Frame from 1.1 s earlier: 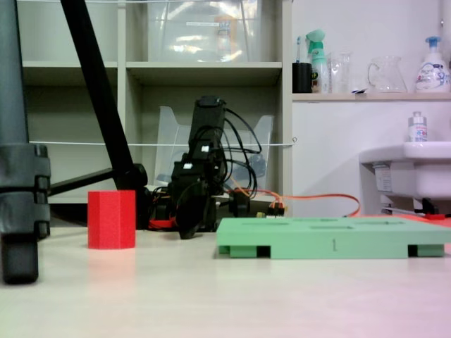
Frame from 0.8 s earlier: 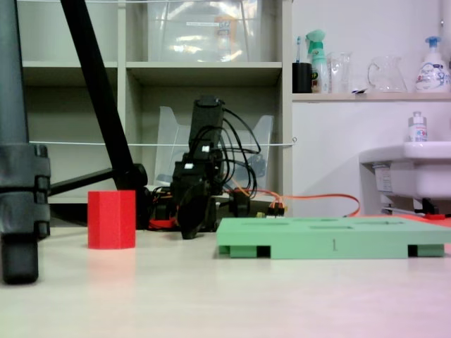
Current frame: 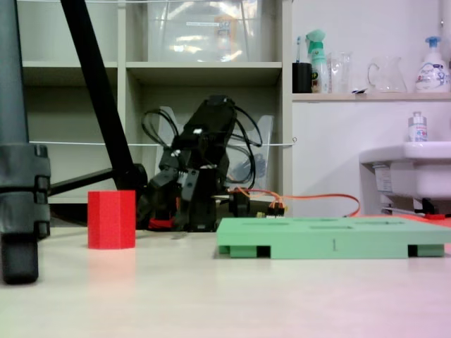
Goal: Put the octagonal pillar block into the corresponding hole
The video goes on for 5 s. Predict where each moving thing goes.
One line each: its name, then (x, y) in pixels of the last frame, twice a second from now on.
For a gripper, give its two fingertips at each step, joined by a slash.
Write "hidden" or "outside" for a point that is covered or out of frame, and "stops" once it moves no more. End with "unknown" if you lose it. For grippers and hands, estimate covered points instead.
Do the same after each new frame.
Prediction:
red octagonal pillar block: (111, 219) (111, 219) (111, 219) (111, 219) (111, 219) (111, 217) (124, 207) (197, 173) (286, 179) (312, 188) (316, 192)
gripper: (142, 224)/(168, 230) (113, 163)/(151, 167) (96, 184)/(144, 187) (88, 199)/(137, 202) (83, 211)/(133, 213) (86, 216)/(130, 216) (102, 202)/(142, 202) (184, 161)/(224, 159) (266, 173)/(304, 168) (291, 185)/(325, 180) (296, 189)/(330, 185)

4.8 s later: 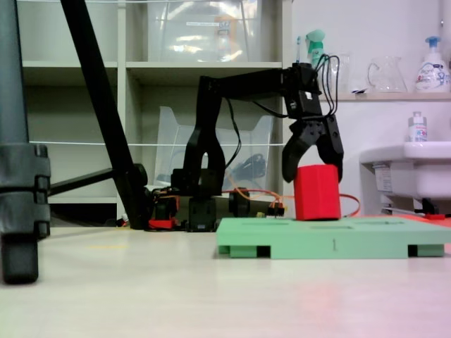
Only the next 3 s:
red octagonal pillar block: (317, 192) (315, 193) (313, 195) (314, 211) (314, 216) stops
gripper: (295, 189)/(329, 185) (294, 188)/(329, 183) (291, 188)/(327, 182) (289, 206)/(326, 202) (286, 182)/(328, 173) (192, 126)/(201, 152) (194, 218)/(198, 236)

